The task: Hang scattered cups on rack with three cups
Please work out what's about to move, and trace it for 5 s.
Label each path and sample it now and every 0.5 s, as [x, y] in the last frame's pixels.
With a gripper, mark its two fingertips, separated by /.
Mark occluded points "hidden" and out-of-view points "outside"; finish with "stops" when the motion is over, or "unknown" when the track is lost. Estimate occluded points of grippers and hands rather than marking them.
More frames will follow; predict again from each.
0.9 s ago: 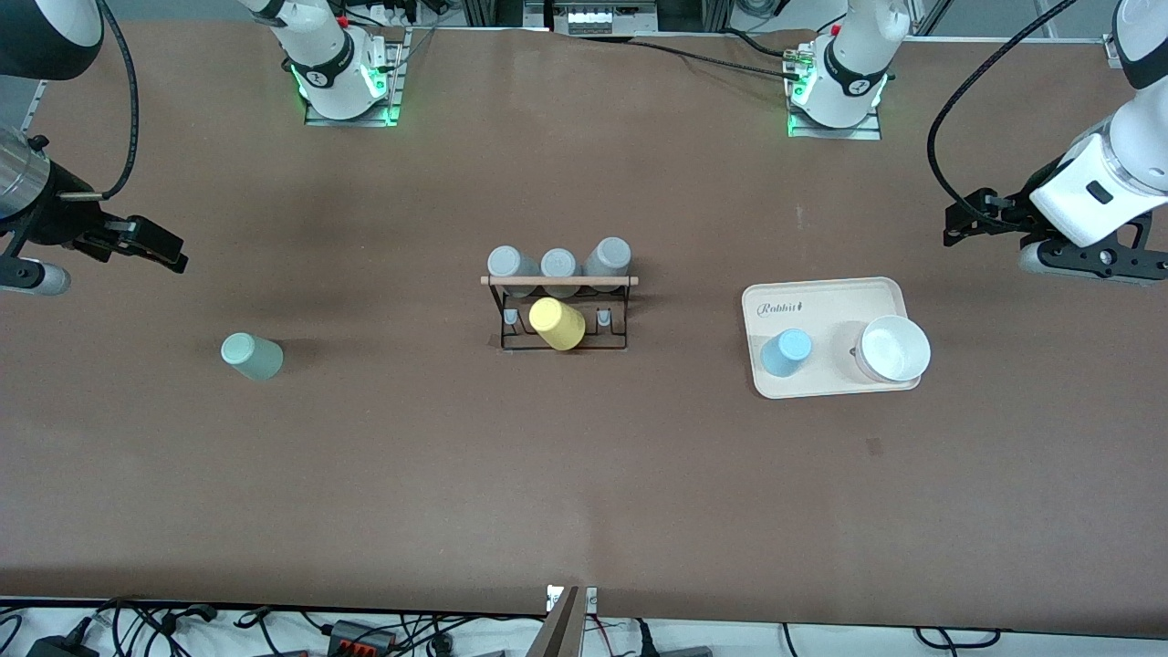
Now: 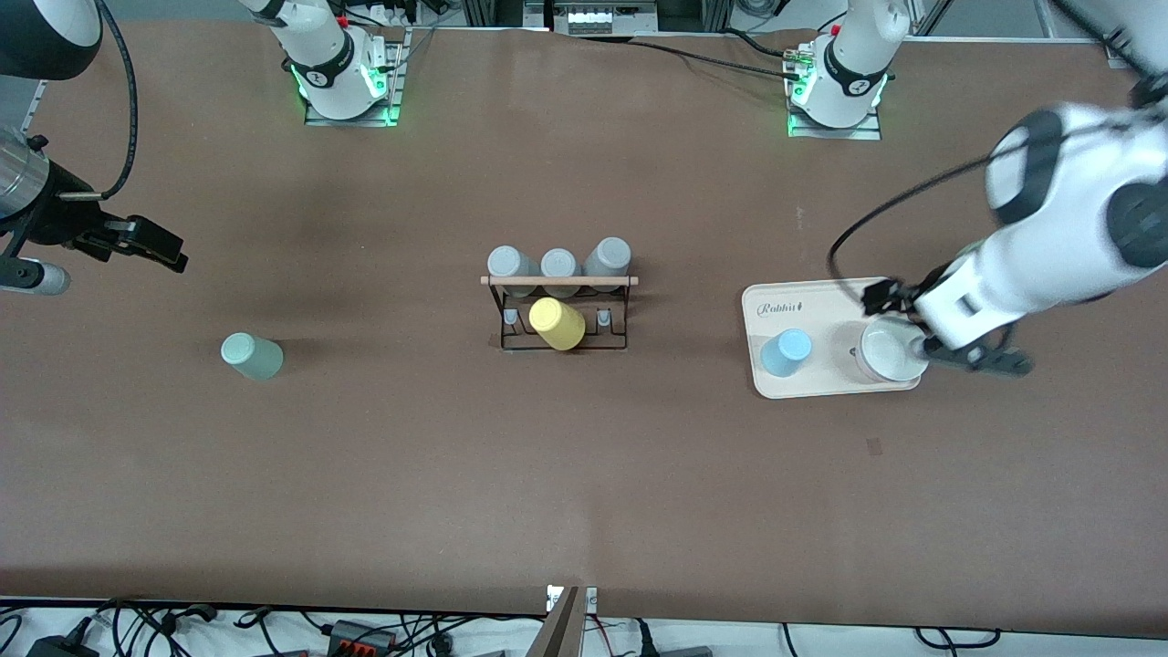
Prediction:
pale green cup: [252, 356] [252, 356] [252, 356] [252, 356] [252, 356] [255, 356] [257, 358] [268, 351] [305, 338] [358, 325] [422, 318]
light blue cup: [787, 352] [787, 352] [787, 352] [787, 352] [783, 356] [778, 361] [726, 354] [655, 356] hidden hidden hidden
robot's left gripper: [868, 309]/[928, 320] [797, 345]/[848, 357] [776, 345]/[824, 357] [770, 347]/[818, 359] [769, 345]/[808, 355] [769, 352]/[802, 361] [715, 339]/[754, 348] [641, 344]/[680, 348] [591, 307]/[630, 309] [582, 308]/[619, 311] [594, 323]/[636, 326]
robot's right gripper: [111, 256]/[180, 266] [136, 271]/[201, 282] [166, 326]/[225, 325] [195, 357]/[247, 353] [213, 356]/[263, 352] [223, 356]/[256, 353] [224, 359]/[258, 354] [227, 353]/[265, 350] [261, 338]/[299, 338] [320, 322]/[359, 326] [388, 308]/[427, 315]

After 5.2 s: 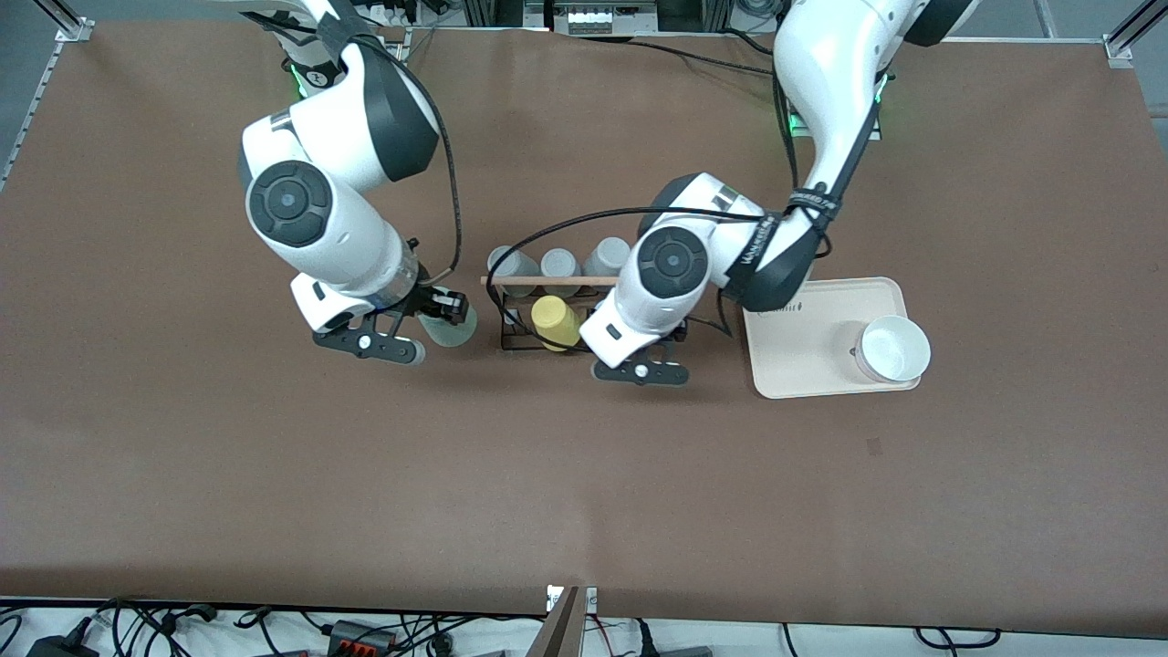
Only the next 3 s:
pale green cup: [445, 319] [481, 323] [497, 323] [512, 328] stops
robot's left gripper: [599, 335]/[654, 339] [798, 362]/[862, 356] [857, 271]/[929, 266] [851, 243]/[917, 237] [865, 249]/[931, 243] [902, 261]/[967, 250] [900, 256]/[967, 251]
robot's right gripper: [413, 311]/[452, 319] [451, 313]/[488, 321] [469, 312]/[506, 320] [489, 321]/[524, 328] [490, 322]/[524, 329] [457, 337]/[511, 345] [267, 342]/[332, 354]

